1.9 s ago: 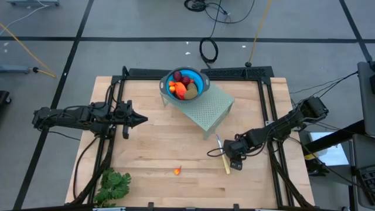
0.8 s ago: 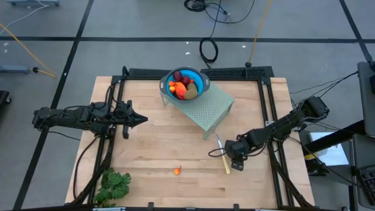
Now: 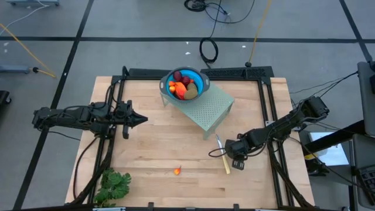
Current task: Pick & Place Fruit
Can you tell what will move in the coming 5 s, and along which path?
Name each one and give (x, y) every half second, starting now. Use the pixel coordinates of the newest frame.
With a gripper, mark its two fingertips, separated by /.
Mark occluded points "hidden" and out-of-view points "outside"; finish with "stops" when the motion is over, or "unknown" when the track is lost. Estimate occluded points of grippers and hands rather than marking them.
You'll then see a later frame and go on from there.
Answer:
small red pepper: hidden hidden (226, 160) (218, 153) (212, 141) (210, 134) (209, 130) (208, 121) (208, 104) (210, 93) (206, 86)
robot's right gripper: (235, 158)/(235, 155) (234, 163)/(234, 160) (227, 164)/(228, 161) (217, 157)/(217, 154) (210, 144)/(210, 143) (208, 134)/(208, 135) (208, 132)/(207, 132) (207, 123)/(206, 123) (206, 105)/(206, 103) (208, 94)/(208, 92) (210, 82)/(211, 80)

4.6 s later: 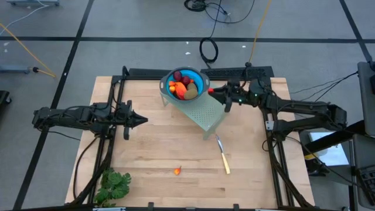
small red pepper: (211, 91) (204, 85) (198, 79) (194, 79) (195, 80) (195, 81) (196, 80) (193, 82) (193, 83) stops
robot's right gripper: (208, 92)/(209, 90) (209, 80)/(210, 77) (197, 77)/(198, 75) (192, 81)/(193, 79) (194, 83)/(195, 81) (194, 83)/(195, 80) (194, 83)/(195, 80) (192, 85)/(193, 82) (192, 86)/(193, 82) (192, 85)/(194, 80) (197, 80)/(198, 76)

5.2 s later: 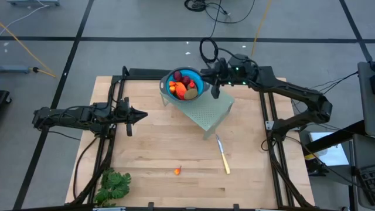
robot's left gripper: (148, 114)/(148, 115) (148, 114)/(148, 115) (148, 114)/(148, 115) (148, 114)/(148, 115) (148, 113)/(148, 114) (149, 110)/(149, 111) (156, 110)/(156, 111) (156, 109)/(157, 110) (161, 113)/(162, 114) (170, 131)/(171, 131) (177, 147)/(178, 147)
robot's right gripper: (201, 78)/(201, 77) (207, 78)/(207, 78) (214, 83)/(214, 83) (226, 95)/(226, 95) (234, 98)/(234, 98) (242, 102)/(242, 102) (244, 102)/(244, 102) (240, 104)/(240, 104) stops

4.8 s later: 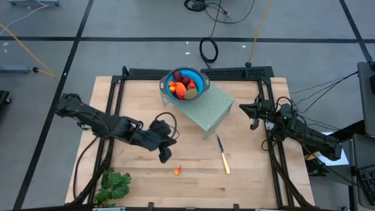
robot's left gripper: (176, 142)/(176, 142) (177, 155)/(178, 156) (177, 162)/(181, 163) (177, 169)/(184, 172) (176, 172)/(182, 175) (172, 169)/(178, 173) (173, 169)/(179, 172) (173, 169)/(179, 172) (172, 170)/(178, 173) (171, 170)/(176, 174) (172, 172)/(175, 173)

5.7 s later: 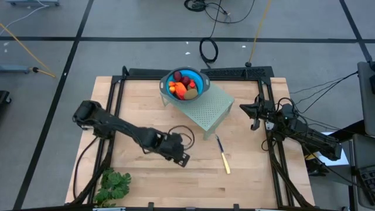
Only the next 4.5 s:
small orange pepper: hidden hidden (188, 117) (192, 108) (193, 106) (193, 105) (190, 94) (186, 90) stops
robot's left gripper: (180, 158)/(183, 160) (183, 134)/(185, 136) (188, 116)/(190, 118) (194, 107)/(195, 111) (196, 104)/(197, 110) (195, 101)/(196, 106) (191, 90)/(193, 95) (188, 83)/(191, 86) (182, 79)/(185, 83) (182, 83)/(184, 86)

